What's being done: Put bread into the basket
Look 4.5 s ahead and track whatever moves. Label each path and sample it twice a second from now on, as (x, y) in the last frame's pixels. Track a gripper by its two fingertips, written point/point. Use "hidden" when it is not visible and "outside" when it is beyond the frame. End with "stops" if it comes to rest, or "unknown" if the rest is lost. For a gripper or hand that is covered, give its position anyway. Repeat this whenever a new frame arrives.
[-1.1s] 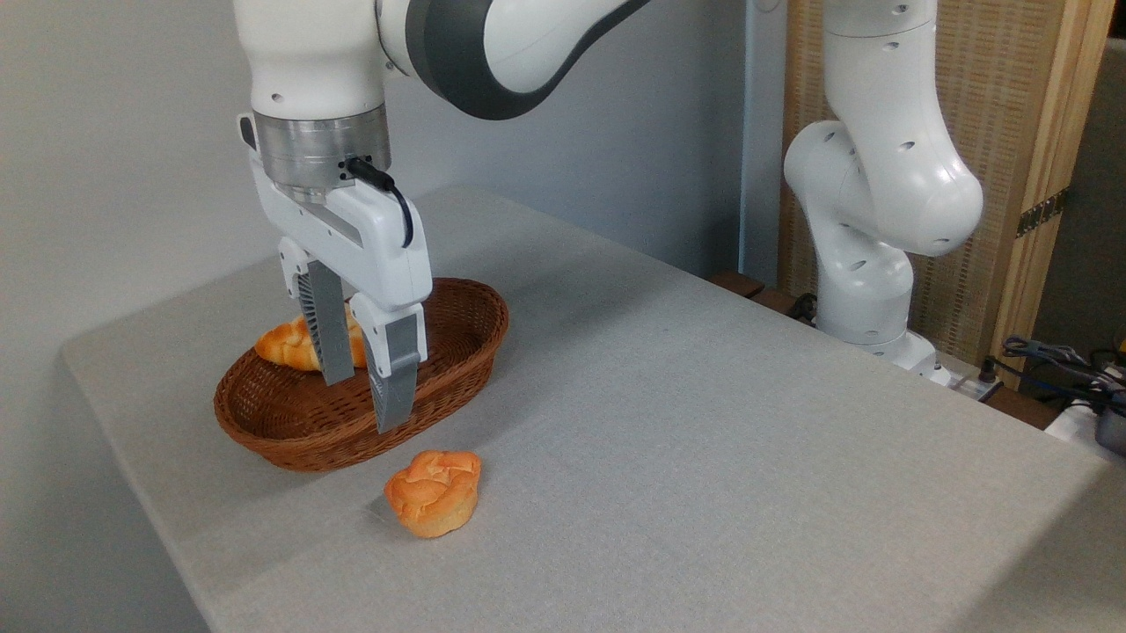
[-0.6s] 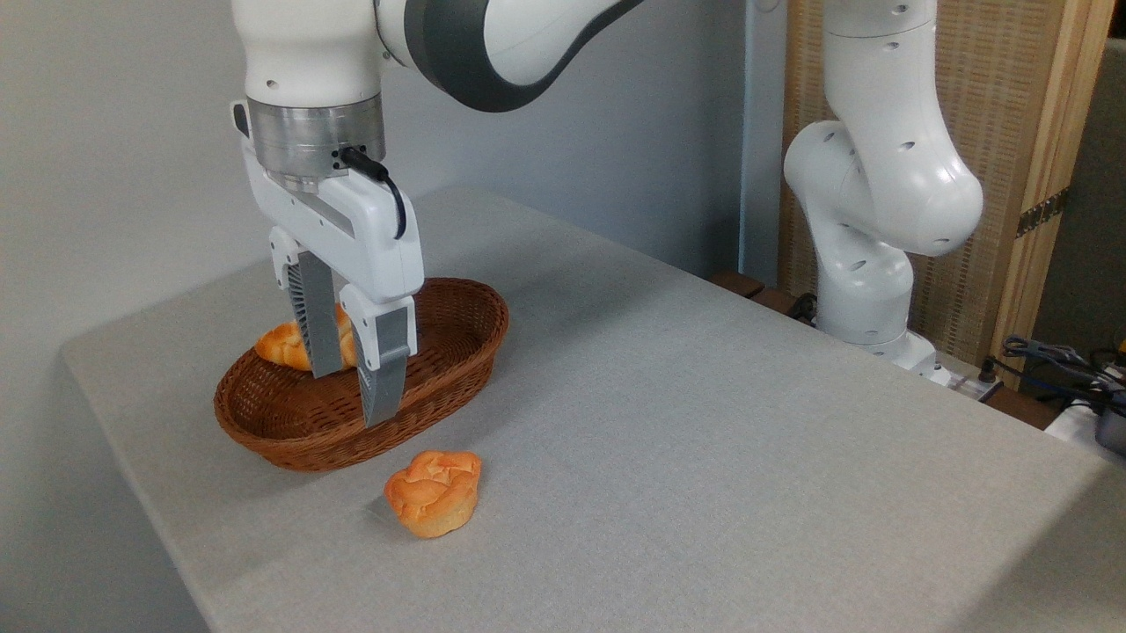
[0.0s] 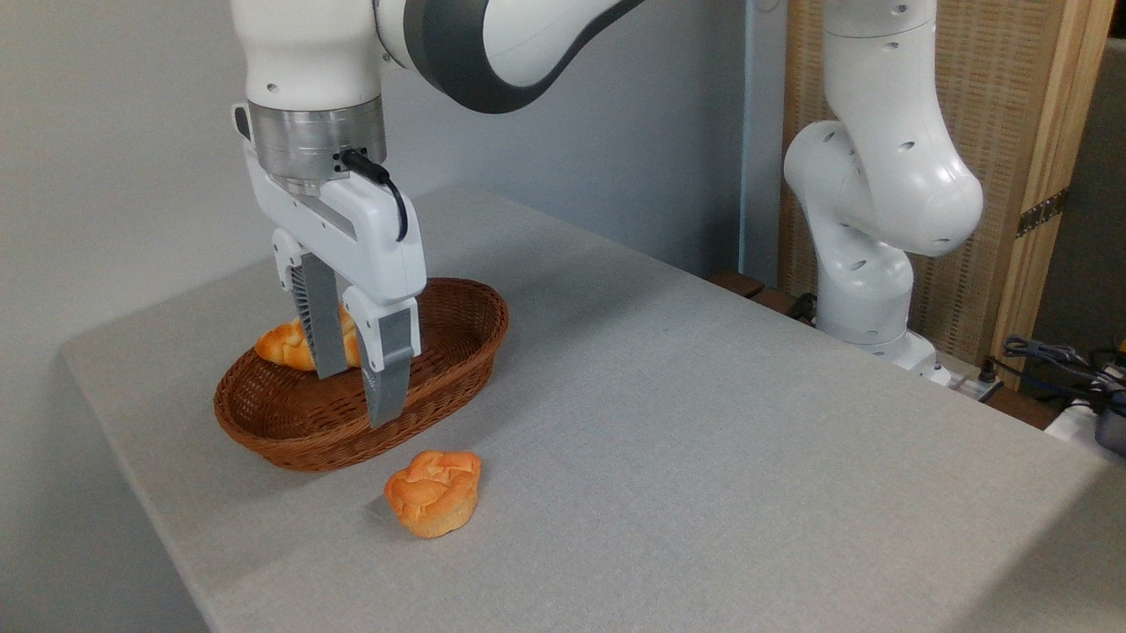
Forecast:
round knotted bread roll: (433, 492) (433, 492) (433, 492) (433, 492) (432, 491) (431, 491) (435, 494) (378, 447) (341, 377) (359, 408)
robot gripper: (333, 375)/(384, 427) (352, 375)/(401, 424) (388, 414)/(440, 462) (415, 451)/(464, 500) (427, 465)/(471, 512) (424, 471)/(468, 519) (431, 487)/(454, 508) (372, 430)/(398, 454) (333, 351)/(359, 381) (333, 336)/(366, 385)

